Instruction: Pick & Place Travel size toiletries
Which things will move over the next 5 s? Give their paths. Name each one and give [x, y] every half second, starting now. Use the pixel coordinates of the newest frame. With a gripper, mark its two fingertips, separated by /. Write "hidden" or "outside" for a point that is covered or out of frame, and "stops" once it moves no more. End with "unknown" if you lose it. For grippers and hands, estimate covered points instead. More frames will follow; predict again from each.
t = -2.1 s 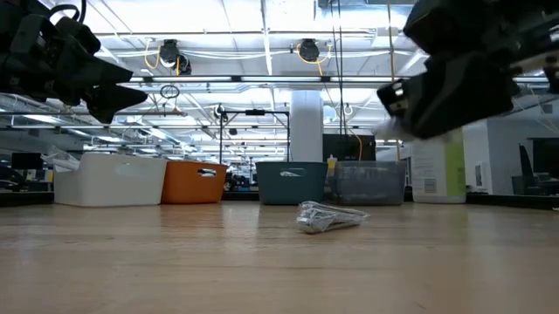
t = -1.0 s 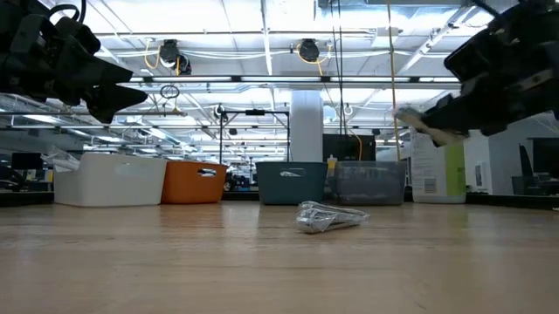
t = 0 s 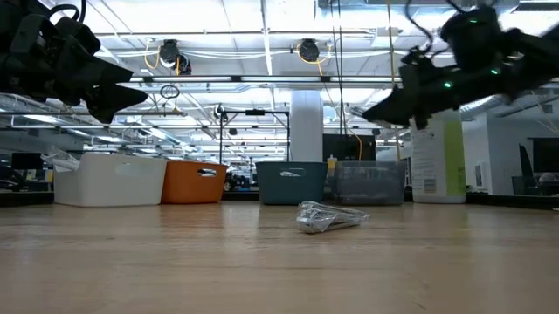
plastic-wrapped toiletry packet: [370, 118] [359, 146] [362, 171] hidden hidden hidden hidden hidden hidden hidden hidden
plastic-wrapped toiletry packet: [330, 219] [330, 219] [330, 219] [330, 219] [330, 219] [330, 219] [330, 219] [336, 219] [343, 220] [349, 221] [390, 172]
robot's right gripper: [365, 116]/[366, 118] [357, 145]/[359, 146] [353, 165]/[357, 167] [351, 162]/[359, 166] [335, 131]/[340, 137] [347, 72]/[333, 90] [360, 154]/[337, 158] [345, 204]/[315, 200] [362, 245]/[335, 238] [353, 238]/[346, 236] [372, 134]/[364, 135]

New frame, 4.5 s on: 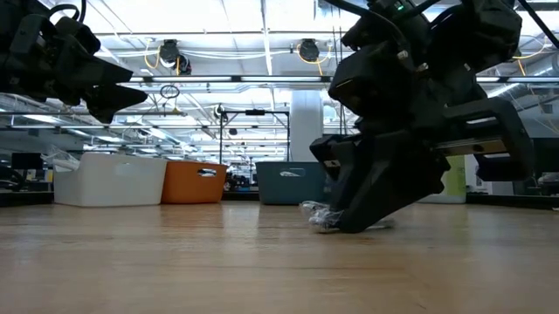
plastic-wrapped toiletry packet: [349, 221] [390, 172] [430, 124] [430, 128] [411, 137] [390, 133] [369, 129] [363, 166] [366, 176] hidden hidden
robot's right gripper: [353, 238]/[346, 236] [372, 134]/[364, 135] [419, 117]/[412, 119] [432, 123]/[427, 126] [391, 129]/[390, 131] [384, 137]/[385, 139] [356, 118]/[358, 119] [356, 168]/[358, 169] [352, 168]/[357, 170] [335, 142]/[340, 146] [335, 88]/[325, 101]

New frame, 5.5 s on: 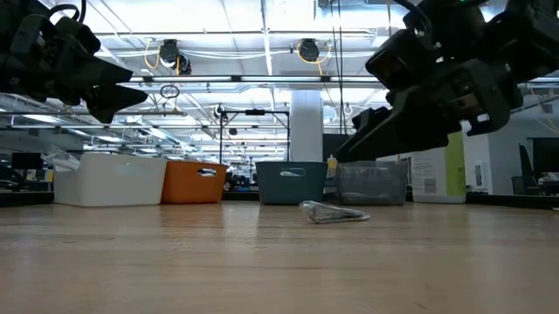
plastic-wrapped toiletry packet: [334, 213] [334, 213] [338, 213] [344, 214] [351, 200] [367, 137] [396, 118] [391, 108] [387, 120] [366, 142] [364, 167]
robot's right gripper: [350, 151]/[337, 155] [332, 158]/[315, 160] [345, 223]/[324, 218] [350, 235]/[337, 231] [347, 222]/[341, 221] [351, 122]/[345, 124] [388, 116]/[383, 119] [383, 96]/[381, 99] [375, 118]/[377, 119] [352, 131]/[354, 132] [355, 170]/[359, 171]

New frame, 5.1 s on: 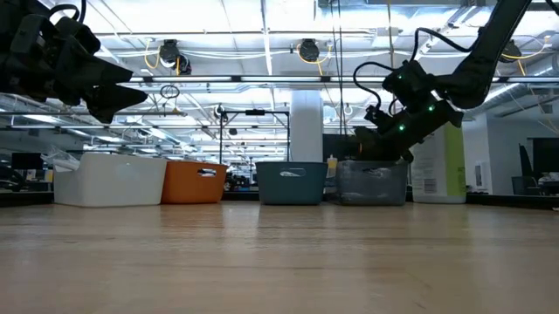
robot's right gripper: [354, 168]/[358, 169] [350, 136]/[357, 140] [381, 78]/[384, 89] [414, 103]/[414, 113] [433, 54]/[421, 73] [462, 30]/[440, 53] [448, 66]/[435, 82] [437, 82]/[428, 91] [436, 73]/[427, 83] stops

